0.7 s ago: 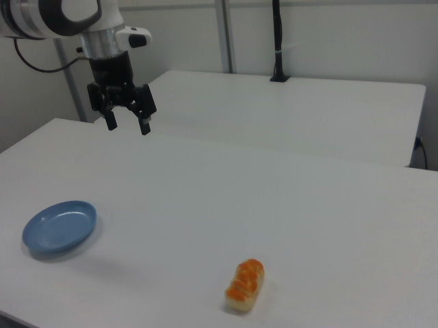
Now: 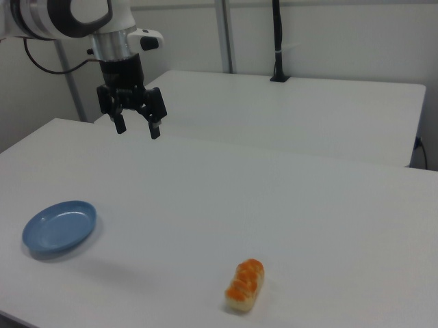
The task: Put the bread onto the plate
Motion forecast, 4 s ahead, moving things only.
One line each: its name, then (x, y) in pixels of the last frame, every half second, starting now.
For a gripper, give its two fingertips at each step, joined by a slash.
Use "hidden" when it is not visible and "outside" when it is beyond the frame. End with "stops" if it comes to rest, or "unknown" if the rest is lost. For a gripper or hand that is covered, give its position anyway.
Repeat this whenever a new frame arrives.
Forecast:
orange-topped bread roll: (245, 285) (245, 285) (245, 285) (245, 285) (227, 272) (201, 256) (116, 222) (68, 208) (71, 222)
gripper: (156, 138)/(125, 133) (179, 161)/(145, 156) (238, 228)/(201, 224) (261, 264)/(225, 260) (260, 278)/(233, 274) (208, 245)/(202, 244) (110, 191)/(105, 191) (69, 205)/(62, 205) (81, 217)/(58, 218)

